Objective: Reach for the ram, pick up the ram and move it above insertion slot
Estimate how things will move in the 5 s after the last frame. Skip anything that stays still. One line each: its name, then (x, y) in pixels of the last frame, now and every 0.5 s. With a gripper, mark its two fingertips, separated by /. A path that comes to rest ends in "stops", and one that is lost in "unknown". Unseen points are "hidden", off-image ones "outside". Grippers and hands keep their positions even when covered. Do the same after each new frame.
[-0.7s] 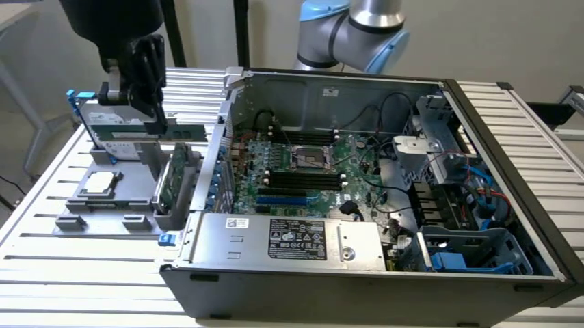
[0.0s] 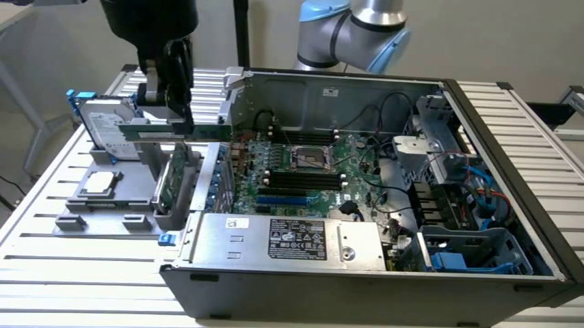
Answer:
green RAM module: (175, 133) (195, 133) (213, 132) (230, 131) (248, 129) (263, 126) (274, 119) (281, 115) (287, 113) (292, 112) (296, 111)
gripper: (192, 131)/(192, 133) (212, 132)/(212, 133) (231, 132)/(231, 134) (249, 132)/(249, 134) (268, 131)/(268, 133) (280, 126)/(280, 128) (290, 120)/(290, 122) (297, 115)/(297, 116) (303, 112)/(303, 113) (308, 110)/(309, 112) (313, 110)/(313, 111)

